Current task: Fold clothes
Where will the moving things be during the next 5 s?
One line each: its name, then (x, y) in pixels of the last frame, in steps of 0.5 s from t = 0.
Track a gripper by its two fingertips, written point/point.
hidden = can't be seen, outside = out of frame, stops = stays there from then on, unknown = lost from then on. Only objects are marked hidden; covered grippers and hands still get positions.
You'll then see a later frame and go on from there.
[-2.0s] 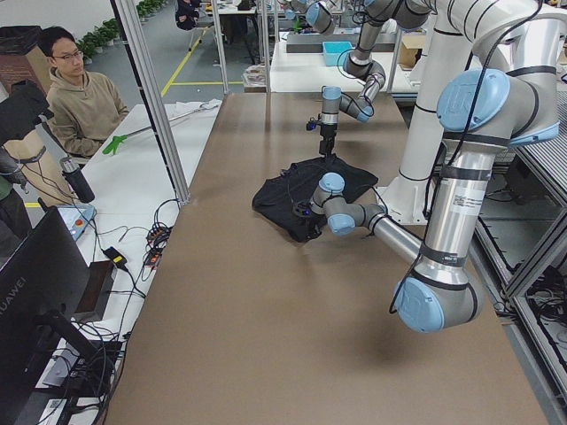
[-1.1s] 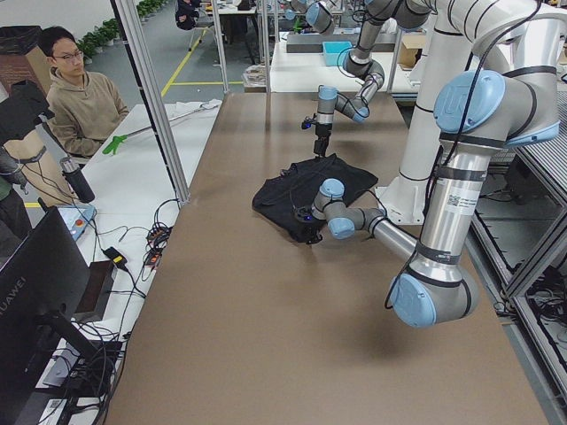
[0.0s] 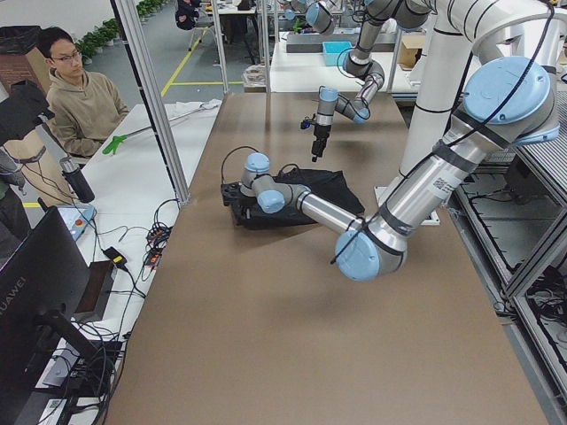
black T-shirt: (297, 199) (284, 203) (272, 207) (270, 207) (270, 207) (270, 207) (270, 207) (270, 207) (270, 207) (281, 202) (288, 199)
left gripper: (241, 224)/(237, 223) (227, 215)/(224, 214) (213, 207)/(211, 204) (214, 209)/(213, 207) (219, 214)/(217, 211) (221, 216)/(220, 213) stops
right gripper: (313, 162)/(315, 161) (312, 163)/(315, 162) (311, 165)/(314, 164) (316, 172)/(319, 172) (321, 180)/(326, 181) (325, 187)/(330, 189) (325, 191)/(331, 192) (325, 191)/(331, 193) (325, 192)/(331, 193) (333, 178)/(337, 178) (335, 173)/(339, 172)

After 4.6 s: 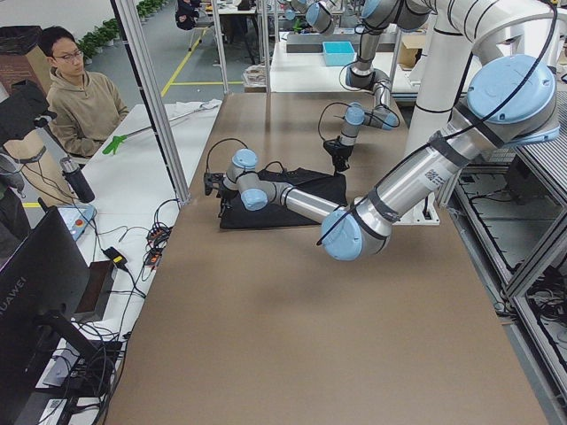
right gripper: (336, 174)/(339, 173) (335, 173)/(338, 172) (333, 172)/(337, 172) (324, 176)/(328, 177) (317, 179)/(321, 180) (315, 174)/(320, 175) (314, 170)/(318, 170) (311, 168)/(315, 168) (305, 172)/(310, 172) (304, 178)/(309, 178) (303, 182)/(308, 182)

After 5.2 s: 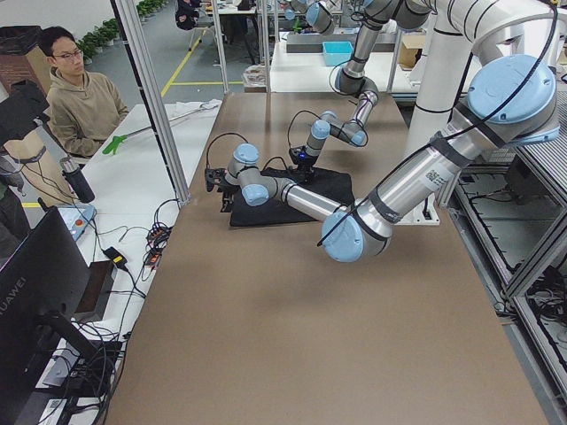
right gripper: (303, 182)/(307, 182) (298, 179)/(302, 179) (292, 176)/(297, 175) (285, 174)/(290, 173) (277, 175)/(281, 174) (274, 174)/(278, 174) (289, 171)/(293, 171) (304, 168)/(307, 168) (319, 167)/(322, 166) (336, 173)/(338, 172) (336, 176)/(339, 175)

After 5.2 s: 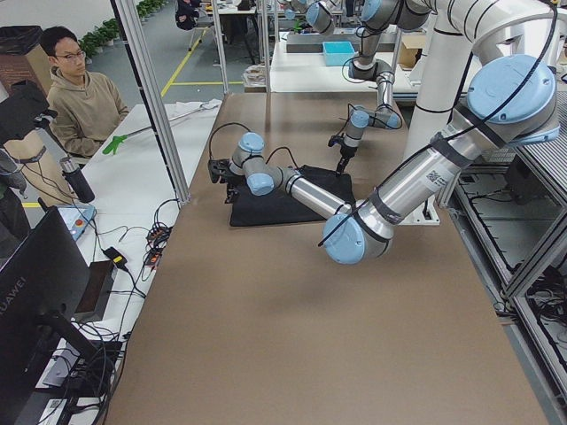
left gripper: (232, 203)/(225, 203) (232, 205)/(225, 205) (233, 206)/(226, 206) (262, 213)/(255, 212) (307, 222)/(302, 220) (352, 230)/(348, 228) (358, 230)/(354, 227) (363, 229)/(360, 226) (363, 223)/(360, 220) (362, 216)/(360, 213) (346, 209)/(344, 207)
right gripper: (337, 177)/(339, 176) (339, 177)/(342, 176) (341, 177)/(344, 176) (344, 177)/(347, 176) (346, 176)/(350, 176) (349, 175)/(353, 175) (349, 175)/(352, 175) (348, 175)/(352, 174) (348, 174)/(351, 173) (347, 172)/(350, 171) (336, 169)/(340, 168)

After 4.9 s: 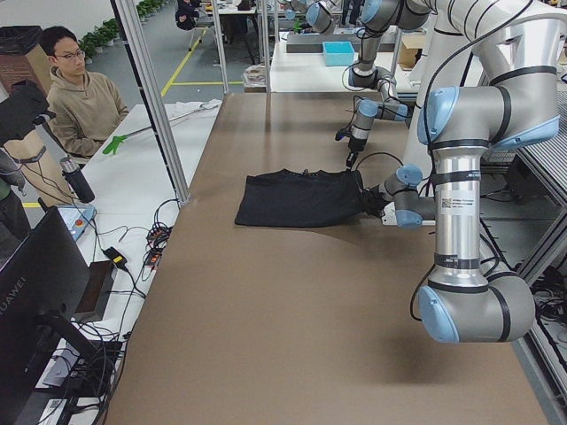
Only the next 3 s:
black T-shirt: (300, 198) (285, 199) (270, 199) (267, 200) stops
left gripper: (361, 211)/(360, 208) (307, 206)/(304, 204) (252, 202)/(249, 199) (237, 208)/(232, 206) (228, 216)/(221, 215) (211, 245)/(204, 243) (186, 294)/(181, 290)
right gripper: (346, 171)/(350, 170) (309, 165)/(313, 164) (272, 158)/(277, 158) (258, 157)/(263, 156) (248, 156)/(252, 155) (244, 145)/(248, 144) (246, 125)/(251, 123)

